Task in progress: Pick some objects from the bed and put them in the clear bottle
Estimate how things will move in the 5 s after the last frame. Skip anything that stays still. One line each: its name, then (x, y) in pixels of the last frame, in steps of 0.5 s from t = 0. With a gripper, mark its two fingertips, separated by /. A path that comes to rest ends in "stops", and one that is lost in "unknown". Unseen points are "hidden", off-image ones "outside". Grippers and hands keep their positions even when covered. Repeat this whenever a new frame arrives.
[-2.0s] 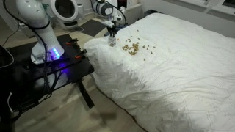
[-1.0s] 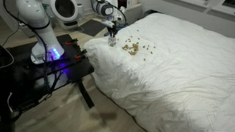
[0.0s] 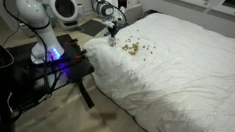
gripper: (114, 37)/(112, 37) (115, 38)/(111, 36) (115, 35)/(115, 35) (119, 32)/(119, 32) (125, 33)/(125, 33) (128, 36)/(125, 34) (130, 39)/(124, 36) (129, 43)/(124, 40) (128, 47)/(123, 43) (127, 49)/(122, 45) (128, 50)/(123, 47)

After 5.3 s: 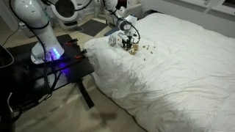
small brown pellet: (124, 48) (123, 48) (123, 49) (122, 49) (121, 48) (121, 47) (122, 43) (120, 39) (117, 37) (114, 35) (112, 34)
gripper: (127, 50)/(124, 48) (126, 51)/(123, 48) (124, 50)/(122, 49) (123, 50)/(121, 49) (122, 49)/(121, 49) (122, 48)/(121, 47) (122, 43)/(122, 43) (120, 39)/(120, 39) (117, 36)/(117, 36) (114, 35)/(114, 34) (112, 34)/(112, 34)

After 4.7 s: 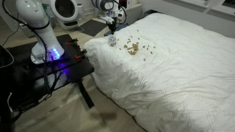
small brown pellet: (113, 34) (112, 34) (111, 36) (113, 36) (112, 44) stops
gripper: (113, 34)/(113, 34) (112, 34)/(111, 34) (112, 35)/(111, 35) (113, 36)/(113, 35) (115, 37)/(112, 36) (115, 38)/(112, 36) (115, 37)/(115, 37) (119, 32)/(119, 32) (123, 32)/(123, 32) (128, 35)/(125, 33) (126, 39)/(123, 35)

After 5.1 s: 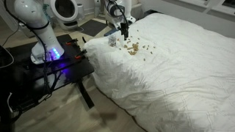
gripper: (126, 40)/(122, 35) (124, 42)/(122, 37) (123, 45)/(122, 39) (122, 47)/(121, 42) (121, 49)/(121, 44) (120, 50)/(120, 46) (120, 50)/(120, 48) (120, 50)/(120, 48) (120, 49)/(120, 49) (121, 48)/(121, 47) (122, 45)/(122, 44)

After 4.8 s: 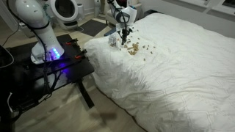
gripper: (123, 45)/(123, 45) (121, 47)/(121, 43) (120, 49)/(119, 44) (119, 50)/(118, 47) (119, 50)/(119, 47) (120, 51)/(119, 49) (121, 51)/(120, 48) (121, 51)/(121, 49) (121, 50)/(121, 50) (123, 48)/(123, 48) (124, 46)/(124, 45)

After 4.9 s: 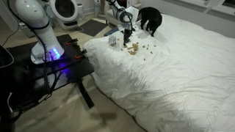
gripper: (125, 45)/(124, 45) (123, 49)/(122, 46) (122, 50)/(120, 46) (121, 50)/(121, 48) (121, 50)/(121, 50) (122, 50)/(121, 49) (123, 51)/(121, 47) (122, 52)/(120, 48) (123, 52)/(122, 48) (123, 51)/(123, 50) (123, 50)/(123, 49)

